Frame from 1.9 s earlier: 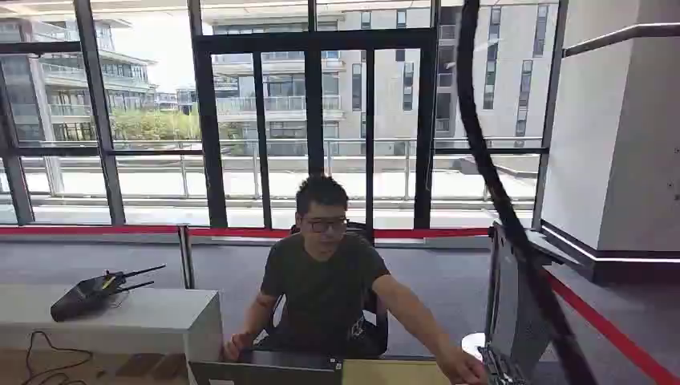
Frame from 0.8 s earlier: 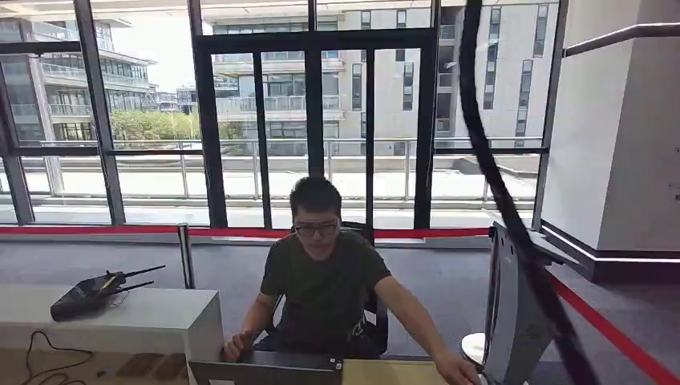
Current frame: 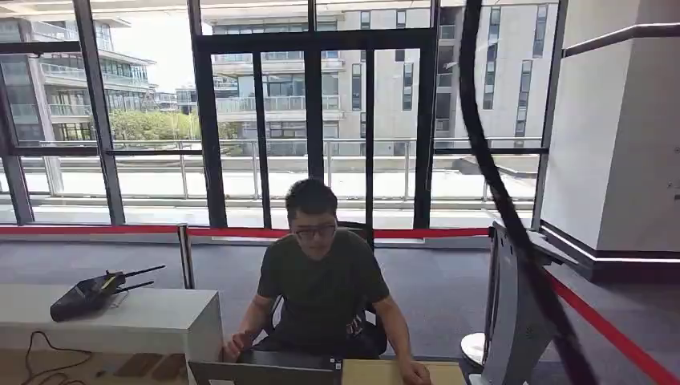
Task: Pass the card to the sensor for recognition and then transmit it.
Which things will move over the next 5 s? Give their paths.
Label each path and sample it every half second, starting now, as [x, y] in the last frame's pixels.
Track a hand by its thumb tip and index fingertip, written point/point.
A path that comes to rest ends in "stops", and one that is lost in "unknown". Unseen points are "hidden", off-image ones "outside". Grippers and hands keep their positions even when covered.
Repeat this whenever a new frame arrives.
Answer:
small white card: hidden hidden hidden hidden hidden hidden hidden hidden [394, 381] [392, 372] [388, 341]
human hand on the right: [409, 383]/[422, 383] [407, 383]/[418, 383] [406, 383]/[417, 383] [405, 383]/[417, 383] [405, 383]/[417, 383] [405, 383]/[417, 383] [405, 383]/[417, 383] [384, 361]/[397, 369] [384, 377]/[397, 380] [383, 364]/[393, 370] [382, 338]/[392, 344]
robot hand: outside outside outside outside outside outside [452, 383]/[452, 370] [419, 378]/[417, 344] [405, 379]/[404, 343] [396, 376]/[403, 355] [397, 383]/[397, 365]

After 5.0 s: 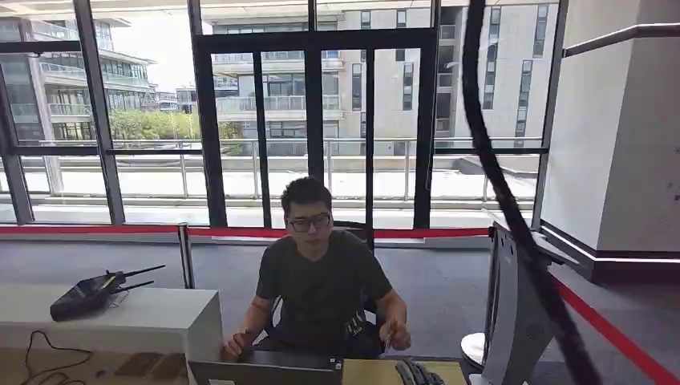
small white card: [388, 341] [375, 379] stops
human hand on the right: [382, 338]/[392, 344] [373, 372]/[382, 382] [369, 373]/[381, 383] [367, 373]/[379, 383] stops

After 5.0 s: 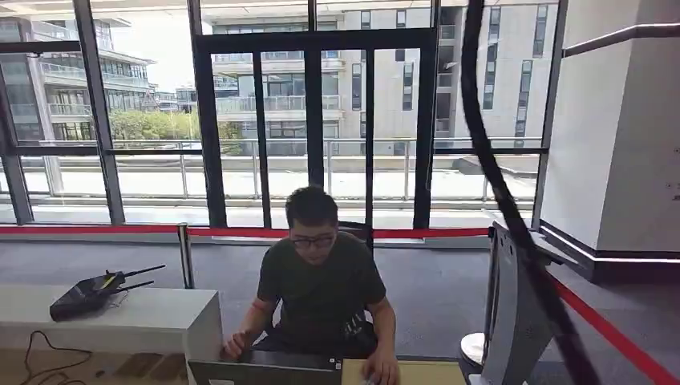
human hand on the right: [364, 375]/[375, 383] [364, 375]/[375, 383] [364, 375]/[375, 383] [364, 375]/[375, 383] [364, 375]/[375, 383] [364, 375]/[375, 383] [364, 375]/[375, 383] [384, 355]/[404, 366] [400, 381]/[410, 383] [388, 375]/[398, 380] [377, 370]/[387, 378]
robot hand: outside outside outside outside outside outside [442, 383]/[442, 366] [423, 374]/[424, 339] [415, 375]/[418, 341] [446, 373]/[452, 339] [476, 370]/[487, 337]

